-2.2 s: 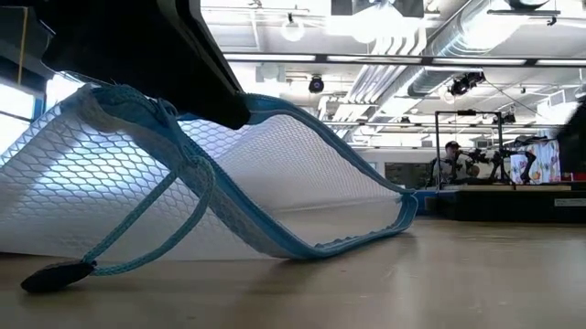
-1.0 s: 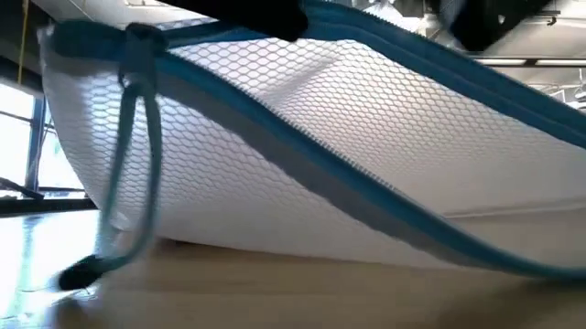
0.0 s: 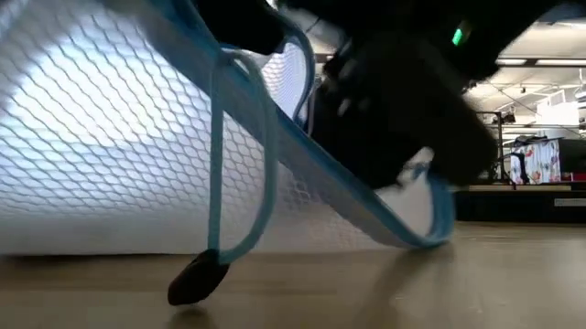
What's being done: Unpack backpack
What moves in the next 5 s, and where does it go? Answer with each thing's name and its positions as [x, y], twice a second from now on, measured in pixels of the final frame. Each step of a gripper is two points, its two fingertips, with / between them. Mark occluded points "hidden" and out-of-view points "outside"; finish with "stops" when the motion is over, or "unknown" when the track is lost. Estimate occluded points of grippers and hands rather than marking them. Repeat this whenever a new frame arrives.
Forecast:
white mesh pouch with blue zipper: [183, 154] [164, 154] [145, 154] [129, 155] [129, 155] [164, 164] [214, 177] [233, 175] [215, 164] [187, 162] [172, 163]
translucent packet with green roll: hidden hidden hidden hidden hidden hidden hidden [233, 227] hidden hidden [245, 195]
robot's left gripper: [278, 18]/[278, 18] [203, 7]/[203, 7] outside outside outside [200, 23]/[200, 23] [391, 47]/[391, 47] [234, 89]/[234, 89] [222, 52]/[221, 52] [214, 71]/[214, 71] [206, 77]/[206, 77]
robot's right gripper: [254, 219]/[262, 198] [174, 186]/[189, 170] [121, 170]/[142, 149] [111, 200]/[122, 181] [198, 191]/[198, 191] [260, 179]/[260, 179] [362, 246]/[362, 246] [301, 113]/[301, 113] [264, 177]/[265, 158] [228, 227]/[235, 209] [262, 197]/[262, 197]

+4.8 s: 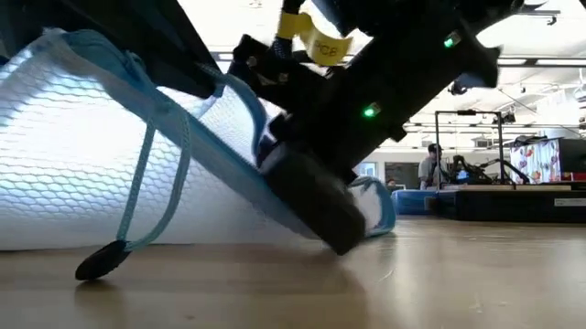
white mesh pouch with blue zipper: [169, 160] [176, 166] [179, 169] [179, 170] [185, 170] [215, 164] [199, 172] [192, 173] [228, 181] [252, 182] [233, 189]
translucent packet with green roll: hidden [351, 146] [513, 116] [526, 210] [542, 222] stops
robot's left gripper: [215, 69]/[215, 69] [207, 79]/[207, 79] [208, 80]/[208, 80] [209, 87]/[209, 87] [217, 74]/[217, 74] [251, 39]/[249, 40] outside [70, 173]/[67, 178] [123, 220]/[122, 220] [173, 220]/[172, 220] [221, 141]/[221, 142]
robot's right gripper: [228, 233]/[228, 232] [375, 90]/[375, 90] [469, 52]/[469, 52] [475, 153]/[475, 153] [385, 46]/[385, 46] [281, 185]/[287, 184] [265, 193]/[284, 191] [255, 180]/[276, 182] [258, 195]/[273, 194] [233, 178]/[244, 175] [232, 201]/[254, 190]

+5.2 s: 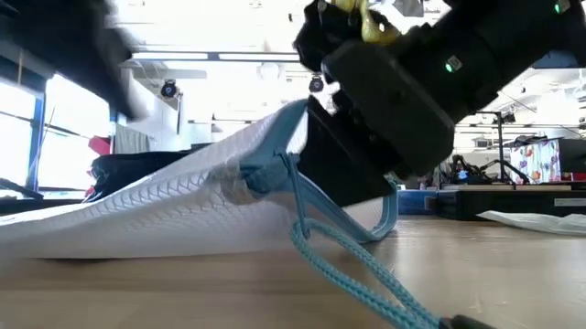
white mesh pouch with blue zipper: [220, 196] [264, 169] [266, 137] [284, 178] [325, 174] [319, 174] [324, 181] [323, 187] [324, 184] [325, 183] [325, 178]
small playing card box: hidden hidden hidden hidden hidden hidden [353, 256] [379, 252] [389, 249] [379, 244] [377, 241]
robot's left gripper: [124, 115]/[124, 115] [53, 240]/[53, 240] [180, 213]/[180, 213] [186, 201]/[186, 201] [225, 233]/[225, 233] [220, 234]/[220, 234] [191, 251]/[191, 251] [180, 252]/[180, 252] stops
robot's right gripper: [256, 226]/[280, 214] [230, 211]/[257, 210] [229, 191]/[248, 182] [230, 184]/[250, 172] [225, 202]/[240, 191] [233, 302]/[244, 271] [302, 281]/[295, 269] [357, 248]/[347, 240] [333, 154]/[320, 162] [399, 227]/[334, 212] [375, 282]/[339, 259]

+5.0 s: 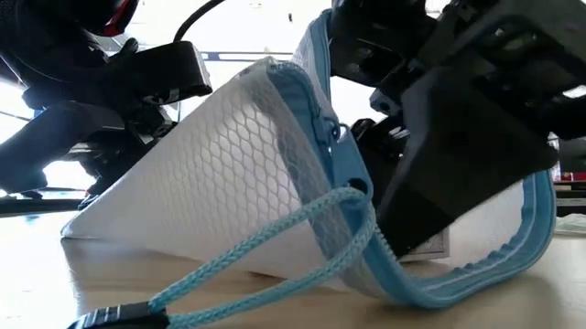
white mesh pouch with blue zipper: [325, 178] [325, 178] [325, 178] [325, 178] [324, 179] [322, 184] [320, 190] [319, 193] [313, 192] [285, 178] [275, 166]
robot's left gripper: [177, 254]/[177, 254] [170, 253]/[170, 253] [168, 253]/[168, 253] [167, 252]/[167, 252] stops
robot's right gripper: [375, 282]/[339, 259] outside outside [500, 165]/[532, 159] [486, 173]/[521, 172] [411, 152]/[442, 162] [379, 170]/[414, 182] [364, 60]/[379, 93] [429, 232]/[410, 199] [280, 225]/[305, 201] [289, 235]/[299, 228]

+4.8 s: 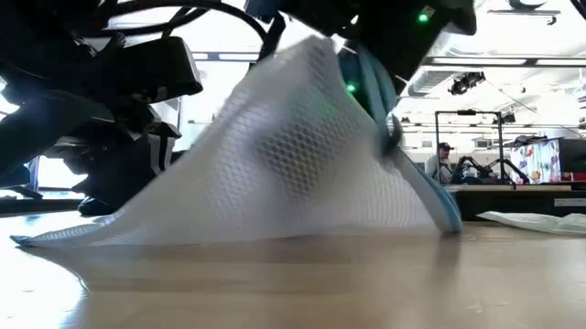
white mesh pouch with blue zipper: [275, 164] [271, 180] [267, 194] [268, 187] [263, 197] [261, 201] [250, 202] [212, 219] [192, 230] stops
purple patterned fabric bundle: hidden hidden [405, 118] [421, 65] [470, 137] [526, 170] [555, 196] [559, 213] stops
robot's left gripper: [171, 248]/[171, 248] [160, 252]/[160, 252] [149, 253]/[149, 253] [148, 252]/[148, 252] [146, 252]/[146, 252] [146, 252]/[146, 252] [146, 252]/[146, 252] [123, 215]/[123, 215] [154, 147]/[154, 147] [181, 161]/[143, 170] [204, 206]/[180, 236]
robot's right gripper: [271, 229]/[294, 212] [336, 222]/[336, 221] [539, 72]/[539, 72] outside [443, 139]/[443, 139] [532, 165]/[533, 164] [539, 172]/[546, 158] [442, 113]/[456, 123] [405, 72]/[420, 92] stops

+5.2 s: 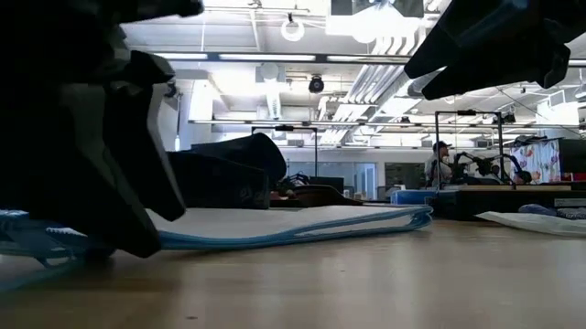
white mesh pouch with blue zipper: [188, 228] [185, 216] [186, 203] [193, 189] [197, 178] [197, 171] [204, 175] [217, 178] [238, 176] [238, 196] [240, 199]
robot's left gripper: [179, 209]/[161, 236] [158, 187]/[155, 194] [162, 141]/[162, 141] [163, 120]/[163, 120] [166, 116]/[166, 116] [217, 82]/[213, 93] [233, 74]/[231, 94] [180, 169]/[175, 190] [140, 175]/[139, 176] [136, 180]/[136, 180] [135, 181]/[135, 181]
robot's right gripper: [406, 75]/[422, 95] [407, 76]/[421, 94] [407, 92]/[417, 109] [373, 184]/[373, 172] [340, 216]/[341, 202] [289, 139]/[289, 139] [291, 143]/[291, 143] [305, 150]/[305, 150] [328, 164]/[328, 164] [302, 16]/[303, 32] [332, 133]/[337, 119]

